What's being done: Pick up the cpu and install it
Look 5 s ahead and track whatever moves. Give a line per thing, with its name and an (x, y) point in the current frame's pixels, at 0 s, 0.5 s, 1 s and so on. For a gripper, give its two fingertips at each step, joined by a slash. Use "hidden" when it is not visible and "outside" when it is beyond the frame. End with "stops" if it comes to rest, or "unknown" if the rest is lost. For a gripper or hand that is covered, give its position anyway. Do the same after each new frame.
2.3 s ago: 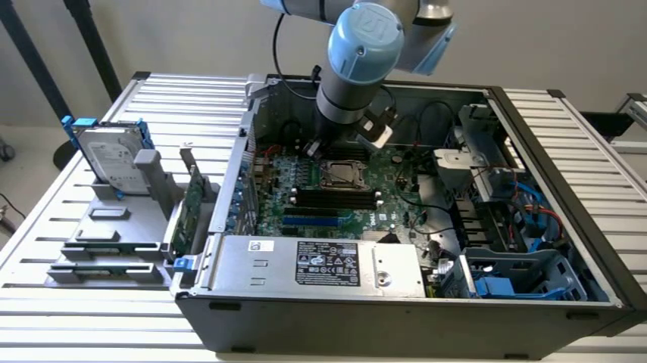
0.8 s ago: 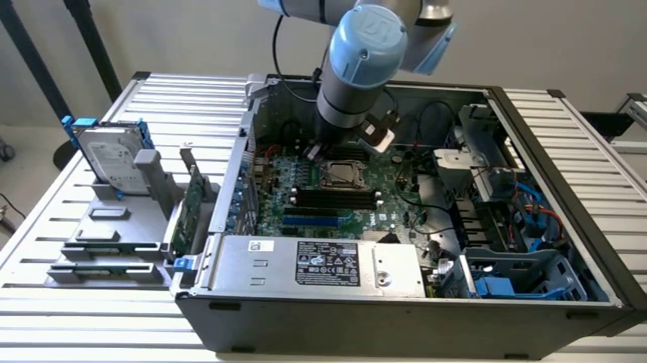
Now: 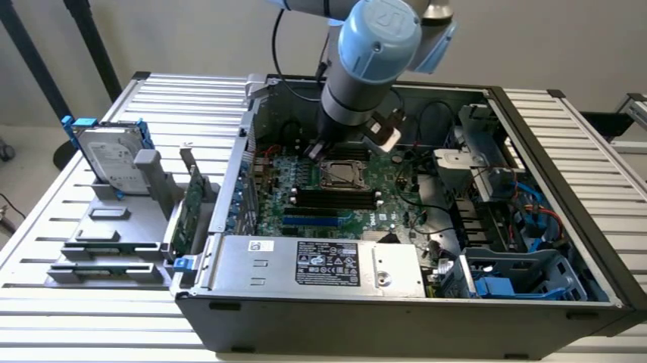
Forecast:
gripper: (324, 155)/(325, 155) (325, 155)/(325, 155) (326, 155)/(326, 155) (327, 156)/(327, 156) (328, 159)/(328, 159) (329, 160)/(329, 160) (330, 163)/(330, 163) (330, 165)/(330, 165) (330, 167)/(330, 167) stops

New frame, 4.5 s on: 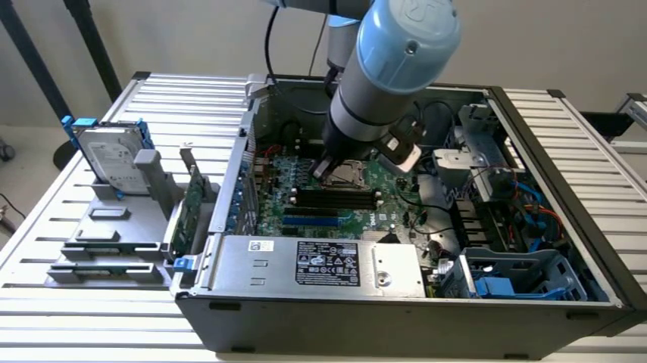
gripper: (330, 170)/(330, 170) (329, 172)/(330, 171) (327, 173)/(328, 173) (324, 175)/(324, 174) (321, 177)/(321, 177) (319, 181)/(319, 180) (318, 183)/(318, 182) stops

